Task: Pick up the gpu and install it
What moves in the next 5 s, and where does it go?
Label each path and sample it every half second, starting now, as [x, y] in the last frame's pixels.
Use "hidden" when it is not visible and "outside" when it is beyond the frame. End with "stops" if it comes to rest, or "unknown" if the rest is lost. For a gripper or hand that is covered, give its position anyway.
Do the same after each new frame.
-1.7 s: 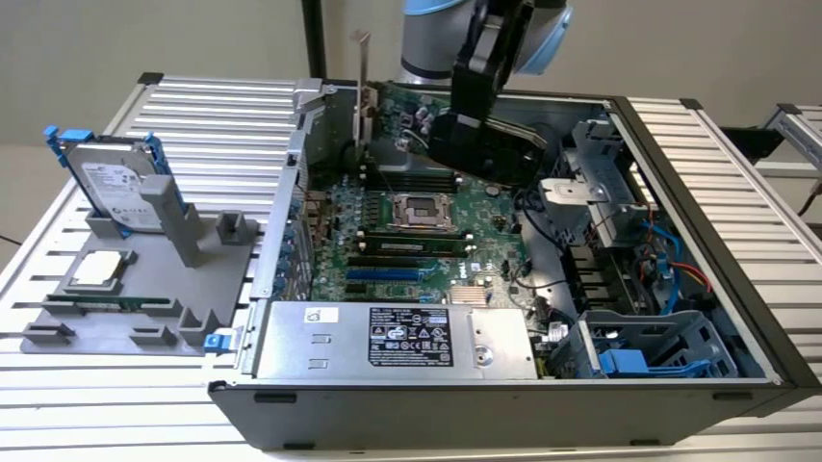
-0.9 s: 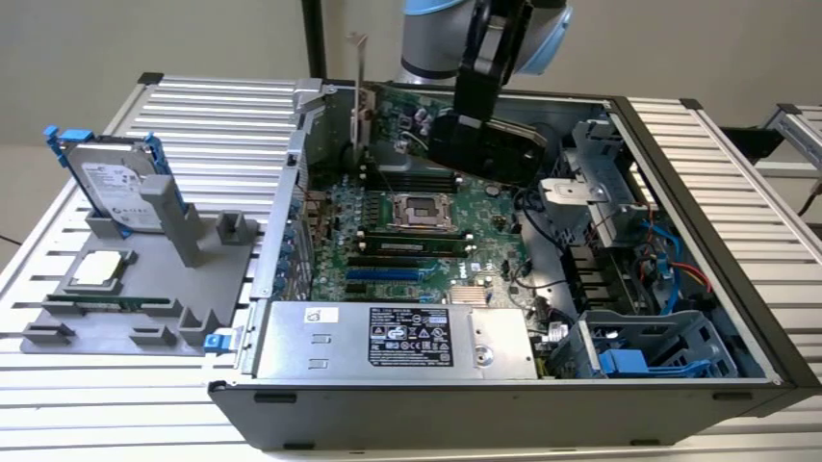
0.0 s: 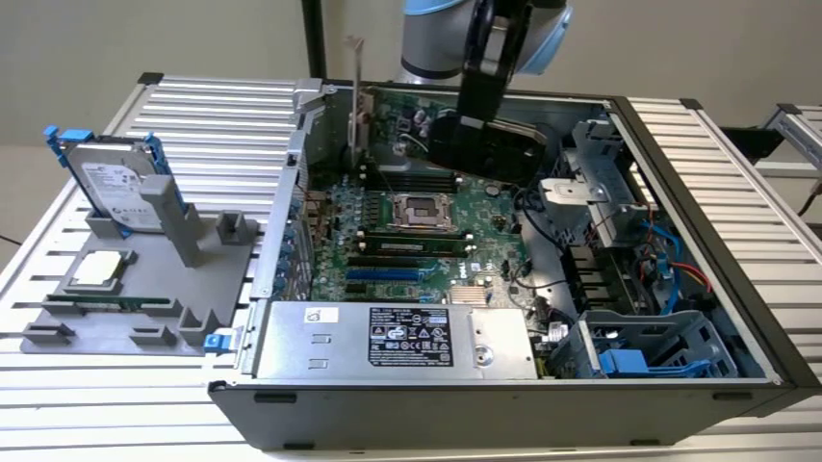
graphics card: [447, 132] [446, 133] [446, 134] [446, 135] [446, 137] [445, 139] [445, 141] [444, 143] [444, 146] stops

